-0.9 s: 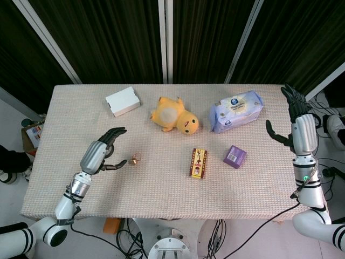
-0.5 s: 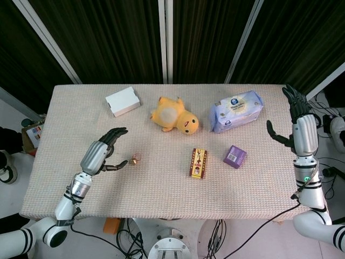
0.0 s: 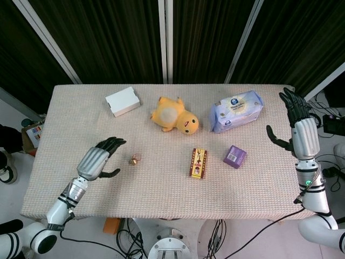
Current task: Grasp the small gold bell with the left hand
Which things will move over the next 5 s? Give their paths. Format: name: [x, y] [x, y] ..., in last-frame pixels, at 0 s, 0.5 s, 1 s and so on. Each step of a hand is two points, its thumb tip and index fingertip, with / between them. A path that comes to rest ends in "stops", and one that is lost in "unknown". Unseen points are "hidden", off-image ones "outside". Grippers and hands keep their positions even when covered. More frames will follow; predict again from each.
small gold bell: [134, 160] [134, 160] [134, 160] [134, 160] [135, 161] [135, 160] [135, 160] [135, 161] [135, 161] [135, 159] [143, 157]
left robot hand: [120, 170]/[126, 141] [125, 182]/[127, 161] [127, 173]/[129, 159] [129, 166]/[132, 158] [131, 165]/[133, 159] [132, 164]/[133, 160] [132, 163]/[133, 159] [133, 162]/[134, 159] [133, 162]/[134, 159] [134, 160]/[134, 158] [141, 158]/[141, 156]
right robot hand: [268, 126]/[280, 93] [302, 144]/[306, 114] [311, 154]/[321, 123] [316, 159]/[330, 130] stops

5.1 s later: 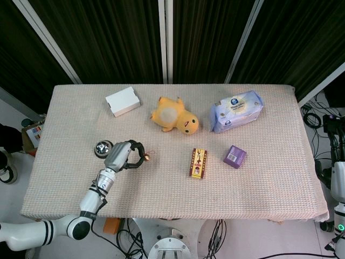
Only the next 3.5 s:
small gold bell: [147, 156] [139, 147] [138, 159] [136, 161] stops
left robot hand: [144, 158]/[144, 156] [136, 148]/[136, 145] [137, 161]/[138, 159] [135, 162]/[136, 159] [134, 162]/[135, 158] [134, 162]/[135, 159] [134, 163]/[140, 151] [96, 167]/[96, 141]
right robot hand: [317, 160]/[330, 132] [317, 160]/[331, 133] [316, 161]/[330, 133] [316, 161]/[329, 133] [316, 162]/[329, 133] [316, 162]/[329, 133] [316, 162]/[330, 134] [323, 169]/[332, 140]

